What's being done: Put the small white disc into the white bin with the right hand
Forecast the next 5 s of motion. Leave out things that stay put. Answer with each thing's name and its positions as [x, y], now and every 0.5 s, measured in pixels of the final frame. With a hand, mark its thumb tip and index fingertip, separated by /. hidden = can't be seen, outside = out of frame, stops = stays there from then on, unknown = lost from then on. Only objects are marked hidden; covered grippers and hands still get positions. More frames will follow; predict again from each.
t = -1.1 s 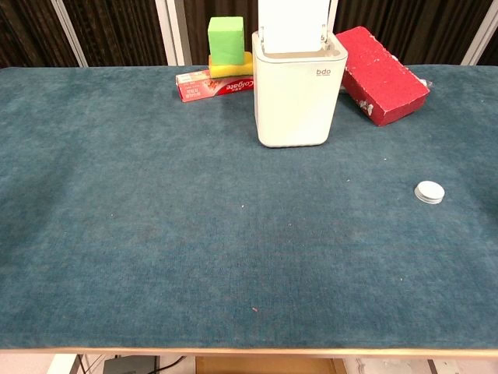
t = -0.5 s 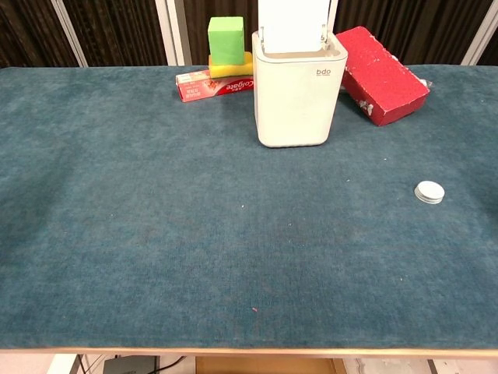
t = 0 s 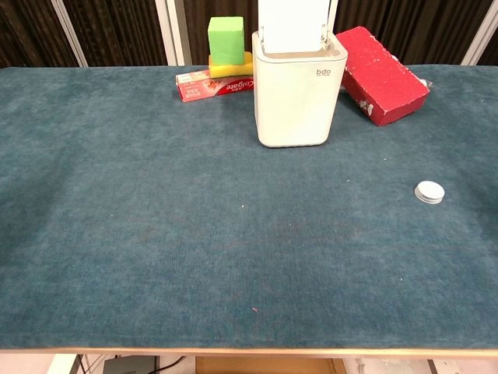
small white disc: [430, 192] [430, 192] [430, 192] [430, 192] [428, 191] [427, 173] [426, 153] hidden hidden hidden hidden
right robot hand: outside [496, 170]/[486, 135] [451, 192]/[439, 164] [436, 203]/[433, 182] [430, 199]/[435, 183] [428, 182]/[437, 168] [404, 116]/[413, 107] [349, 0]/[354, 0] [313, 7]/[319, 1] [312, 31]/[317, 6] outside

